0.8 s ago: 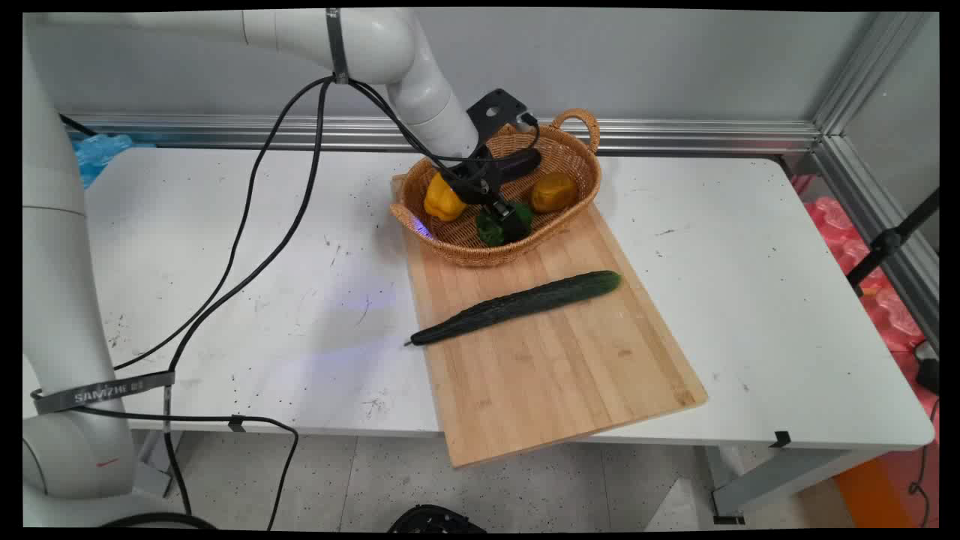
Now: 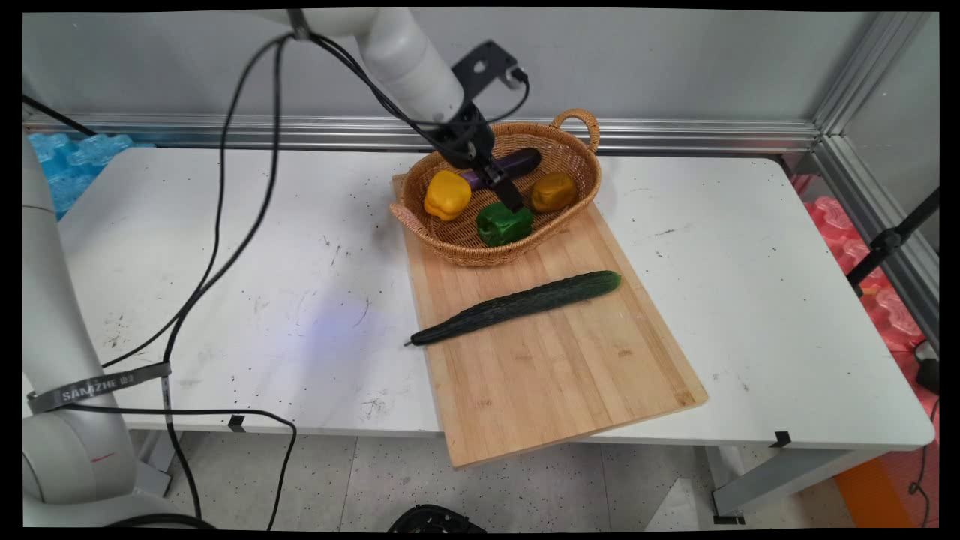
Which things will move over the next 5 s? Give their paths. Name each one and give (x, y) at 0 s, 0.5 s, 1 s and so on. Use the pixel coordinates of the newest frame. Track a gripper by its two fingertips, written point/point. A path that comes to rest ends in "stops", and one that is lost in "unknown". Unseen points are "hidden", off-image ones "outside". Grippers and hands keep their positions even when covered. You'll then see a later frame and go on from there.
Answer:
black robot gripper: (518, 207)/(506, 192) (486, 195)/(486, 184) (450, 192)/(461, 188) (416, 221)/(438, 222) (419, 252)/(440, 249) (468, 275)/(475, 265) (517, 298)/(511, 280) (548, 314)/(533, 292) (543, 317)/(531, 297) (540, 319)/(530, 300) (534, 313)/(526, 295)

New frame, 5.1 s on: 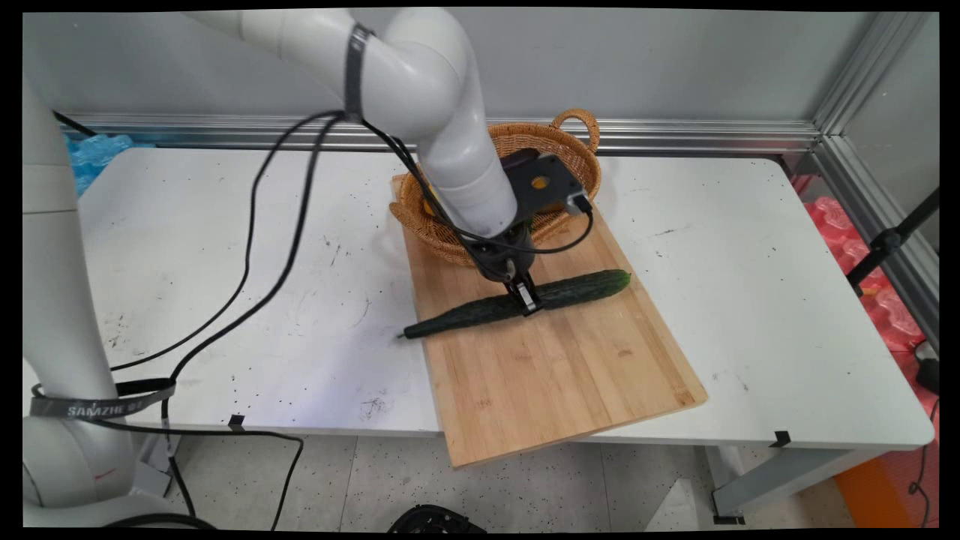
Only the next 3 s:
long green cucumber: (521, 301) (515, 271) (486, 200) (470, 155) (458, 121) (464, 122) (477, 138)
black robot gripper: (533, 312)/(525, 294) (525, 282)/(518, 264) (497, 210)/(490, 192) (480, 166)/(473, 148) (468, 133)/(462, 115) (474, 134)/(468, 116) (486, 150)/(480, 133)

